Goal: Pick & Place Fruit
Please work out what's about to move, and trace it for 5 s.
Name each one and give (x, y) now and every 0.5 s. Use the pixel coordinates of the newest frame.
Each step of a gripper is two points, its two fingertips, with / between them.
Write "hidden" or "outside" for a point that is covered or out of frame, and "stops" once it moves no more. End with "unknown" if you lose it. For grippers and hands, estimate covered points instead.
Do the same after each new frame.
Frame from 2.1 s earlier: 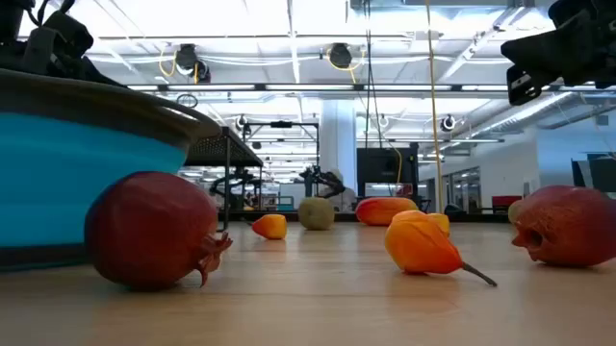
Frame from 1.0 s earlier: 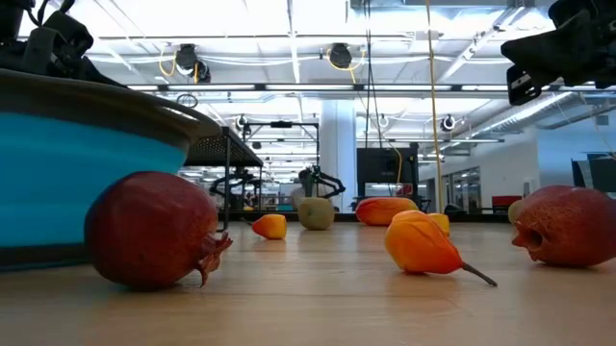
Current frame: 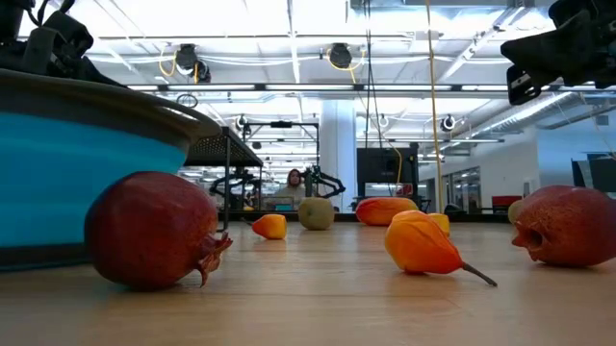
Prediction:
robot's left gripper: (146, 101)/(145, 100) (146, 101)/(145, 100) (147, 101)/(146, 101) (148, 61)/(147, 59) outside outside (196, 10)/(196, 6) (186, 29)/(187, 24) (181, 25)/(182, 20) (169, 55)/(170, 51) (166, 58)/(167, 55)
robot's right gripper: (502, 50)/(502, 50) (502, 50)/(502, 50) (502, 50)/(502, 50) (502, 50)/(502, 50) (502, 50)/(502, 50) (502, 50)/(502, 50) (502, 50)/(502, 50) (502, 51)/(502, 51) (500, 88)/(500, 88) stops

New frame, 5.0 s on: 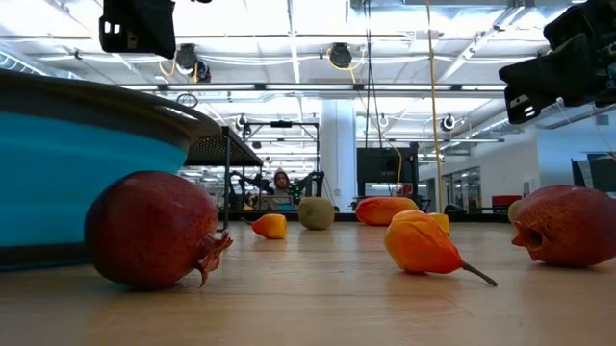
blue collapsible bowl: (34, 168) (34, 168) (34, 168) (34, 168) (34, 168) (33, 167) (32, 164) (31, 162) (30, 159) (44, 151) (63, 136)
robot's left gripper: (166, 58)/(167, 55) (178, 74)/(184, 55) (159, 79)/(145, 32) (112, 96)/(93, 73) (92, 137)/(65, 133) (85, 172)/(59, 173) (80, 187)/(62, 188) (67, 188)/(60, 187) (46, 188)/(45, 187) (43, 134)/(43, 134) (111, 64)/(111, 63)

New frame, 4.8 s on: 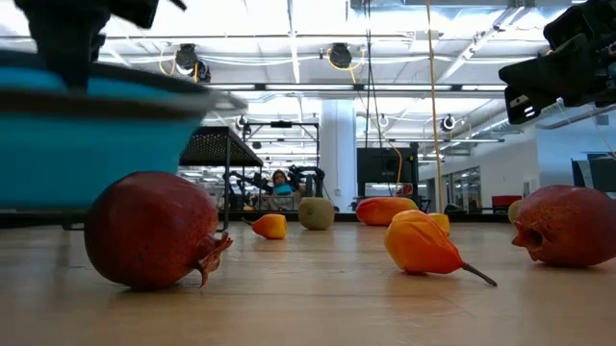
blue collapsible bowl: (63, 136) hidden hidden hidden hidden hidden hidden (284, 8) (258, 48) (239, 76) (219, 100)
robot's left gripper: (80, 94)/(80, 94) (160, 11)/(160, 11) outside outside outside outside outside (207, 16)/(208, 16) (205, 61)/(205, 61) (198, 80)/(198, 79) (180, 97)/(180, 97)

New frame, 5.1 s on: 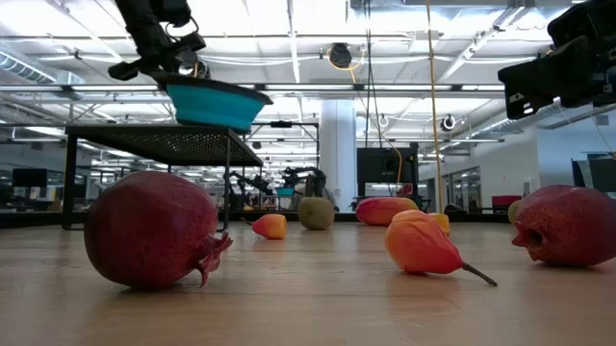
blue collapsible bowl: (215, 104) (223, 119) (212, 120) (206, 119) (204, 119) (206, 119) (205, 119) stops
robot's left gripper: (177, 99)/(177, 99) (189, 115)/(190, 115) (176, 120)/(176, 120) (165, 122)/(166, 122) (163, 122)/(163, 122) (162, 123)/(164, 122) (160, 123)/(164, 122) (161, 123)/(165, 122) (157, 125)/(173, 120) (150, 126)/(173, 119) (153, 96)/(174, 85)

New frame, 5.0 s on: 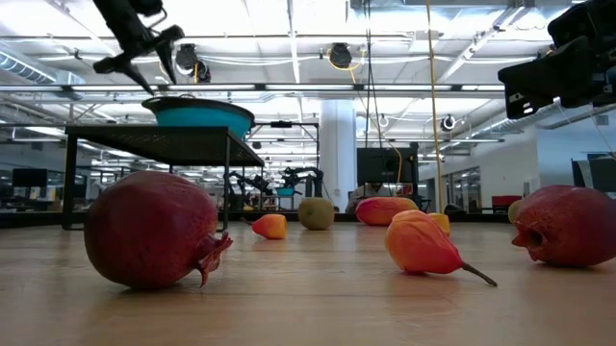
robot's left gripper: (154, 93)/(174, 82) (179, 39)/(193, 21) outside outside outside outside outside outside outside outside (120, 4)/(120, 4)
robot's right gripper: (499, 89)/(499, 89) (499, 89)/(499, 89) (499, 77)/(499, 77) (498, 67)/(498, 67) (498, 67)/(498, 67) (498, 67)/(498, 67) (488, 57)/(488, 57) (478, 43)/(478, 43) (448, 20)/(448, 20) (412, 16)/(412, 16) (388, 49)/(388, 49)

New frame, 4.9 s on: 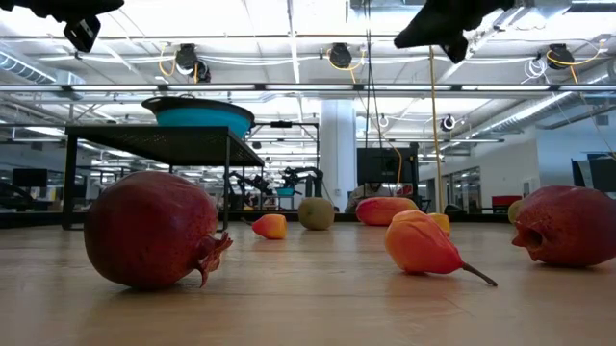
robot's left gripper: (122, 4)/(122, 3) (112, 11)/(111, 10) (99, 4)/(99, 3) (91, 5)/(91, 5) (94, 31)/(94, 31) (93, 39)/(92, 38) (94, 41)/(94, 41) (99, 37)/(98, 37) (100, 32)/(99, 32) stops
robot's right gripper: (398, 45)/(398, 45) (372, 67)/(372, 67) (359, 94)/(359, 94) (366, 111)/(370, 113) (366, 116)/(377, 120) (370, 149)/(383, 149) (385, 166)/(396, 167) (389, 189)/(399, 188) (394, 199)/(405, 198) (392, 210)/(404, 210) (390, 218)/(400, 218)

